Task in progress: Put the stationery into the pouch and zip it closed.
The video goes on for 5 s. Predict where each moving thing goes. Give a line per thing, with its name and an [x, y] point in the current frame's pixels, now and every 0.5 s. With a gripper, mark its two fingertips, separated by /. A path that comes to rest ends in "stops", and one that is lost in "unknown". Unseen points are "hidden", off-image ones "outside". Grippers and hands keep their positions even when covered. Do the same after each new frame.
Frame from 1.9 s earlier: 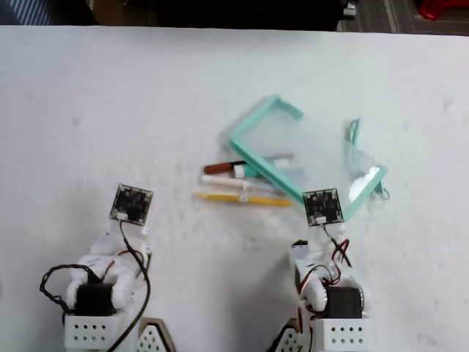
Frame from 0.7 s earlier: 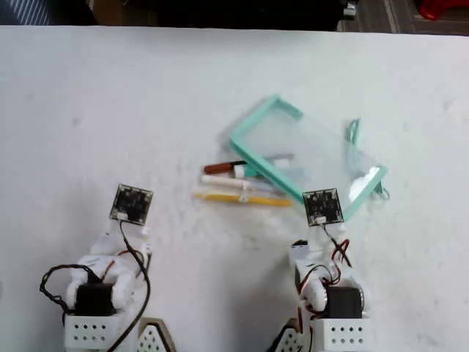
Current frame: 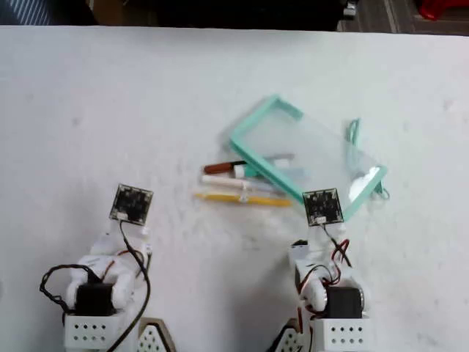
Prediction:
left gripper: [130, 236]/[135, 238] [130, 236]/[135, 238] [130, 236]/[135, 238] [130, 236]/[135, 238] [130, 236]/[135, 238] [130, 236]/[135, 238] [125, 229]/[130, 230] [120, 213]/[125, 215] [119, 186]/[123, 188] [130, 177]/[134, 179] [150, 179]/[154, 182]

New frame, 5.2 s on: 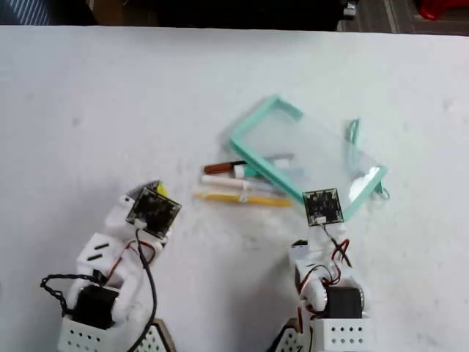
left gripper: [158, 180]/[162, 183] [158, 180]/[162, 183] [158, 180]/[162, 183] [158, 180]/[162, 183] [140, 178]/[144, 180] stops
right gripper: [317, 238]/[322, 237] [317, 238]/[322, 237] [317, 238]/[322, 237] [317, 238]/[322, 237] [317, 238]/[322, 237] [317, 238]/[322, 237] [317, 238]/[322, 237] [317, 238]/[322, 237] [317, 238]/[322, 237] [311, 215]/[321, 212] [302, 178]/[320, 172]

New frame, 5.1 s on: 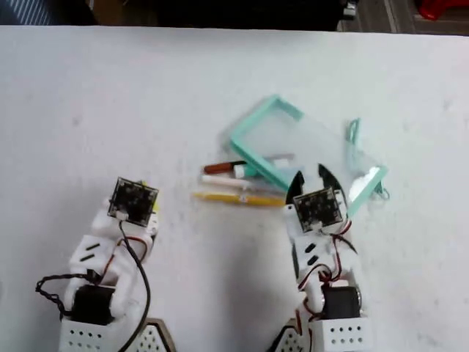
clear zip pouch with mint trim: [307, 158] [307, 158] [307, 158] [307, 158] [307, 158] [304, 157] [291, 155] [287, 152] [288, 152] [289, 145] [282, 119]
left gripper: [141, 180]/[145, 182] [141, 180]/[145, 182] [142, 183]/[146, 185] [143, 185]/[147, 186] [143, 185]/[147, 186] [143, 185]/[147, 186] [143, 185]/[147, 186] [143, 185]/[147, 186] [143, 185]/[147, 186] [143, 185]/[151, 188] [145, 186]/[168, 195]
right gripper: [300, 171]/[320, 164] [309, 183]/[336, 177] [337, 177]/[345, 177] [354, 164]/[363, 166] [387, 152]/[409, 156] [376, 155]/[399, 161] [354, 146]/[380, 150] [352, 144]/[373, 146] [351, 143]/[365, 145] [356, 121]/[365, 122] [365, 50]/[376, 50]

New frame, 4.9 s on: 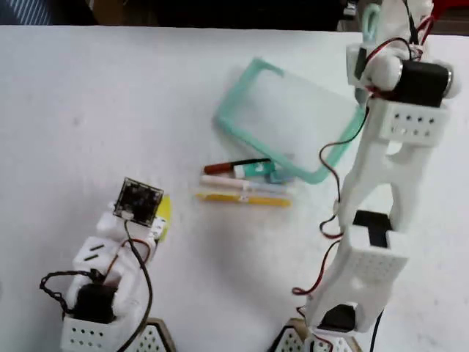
clear zip pouch with mint trim: [289, 118] [289, 150] [268, 193] [230, 222] [238, 225] [229, 238] [218, 238] [204, 234] [200, 227] [206, 224] [210, 220]
left gripper: [145, 186]/[168, 194] [136, 178]/[161, 186] [135, 185]/[168, 199] [140, 202]/[184, 228] [145, 204]/[198, 239] [188, 191]/[234, 238] [192, 178]/[234, 226] [188, 178]/[226, 217] [188, 181]/[225, 210] [190, 190]/[211, 202] [188, 197]/[206, 204]
right gripper: [366, 59]/[376, 59] [327, 35]/[344, 32] [269, 73]/[287, 66] [224, 128]/[239, 118] [219, 133]/[235, 122] [198, 158]/[215, 143] [187, 161]/[203, 146] [176, 154]/[193, 140] [187, 101]/[203, 90] [197, 91]/[212, 82] [243, 73]/[256, 68]

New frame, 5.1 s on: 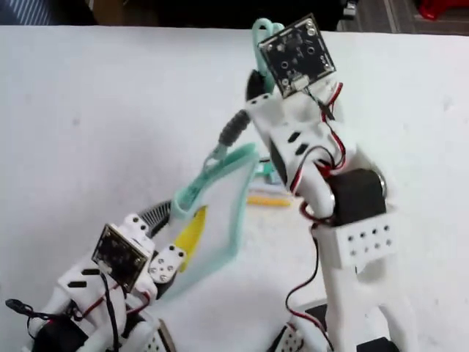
clear zip pouch with mint trim: [210, 219] [211, 219] [212, 219] [211, 217] [210, 216] [193, 199] [176, 183] [169, 186] [165, 191] [161, 186] [159, 180]
left gripper: [188, 198]/[206, 205] [188, 199]/[206, 206] [188, 199]/[207, 207] [188, 199]/[206, 207] [187, 199]/[205, 208] [170, 183]/[186, 189] [153, 167]/[167, 170] [152, 174]/[178, 183] [152, 184]/[178, 194] [147, 180]/[166, 186] [142, 174]/[161, 177]
right gripper: [254, 70]/[266, 65] [296, 70]/[308, 66] [311, 67]/[322, 64] [315, 74]/[346, 64] [320, 81]/[370, 65] [305, 112]/[346, 98] [291, 142]/[321, 132] [280, 166]/[301, 155] [271, 184]/[285, 168] [264, 190]/[274, 173] [258, 191]/[268, 174]

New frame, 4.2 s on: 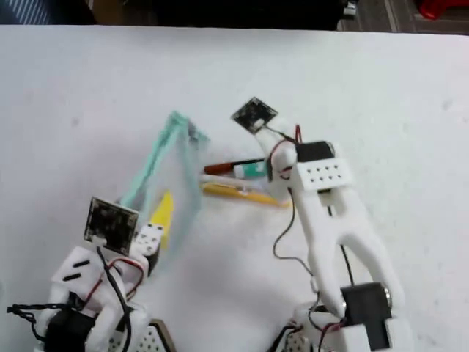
clear zip pouch with mint trim: [163, 189] [160, 184] [158, 178] [155, 175] [151, 176] [147, 176] [146, 178] [149, 181] stops
white pen: [248, 185] [248, 184] [248, 184] [248, 183] [248, 181] [248, 180] [251, 179] [261, 179] [266, 190] [269, 208] [270, 215]
left gripper: [149, 184]/[169, 191] [145, 178]/[164, 182] [140, 172]/[159, 174] [135, 168]/[154, 169] [131, 168]/[150, 168] [126, 169]/[145, 168] [127, 169]/[150, 170] [135, 170]/[168, 174] [138, 171]/[176, 176] stops
right gripper: [267, 189]/[278, 172] [261, 191]/[272, 173] [256, 192]/[265, 175] [253, 192]/[260, 176] [253, 188]/[259, 176] [253, 185]/[258, 175] [256, 183]/[260, 175] [262, 184]/[266, 176] [268, 195]/[271, 187] [273, 213]/[276, 205] [274, 221]/[277, 213]

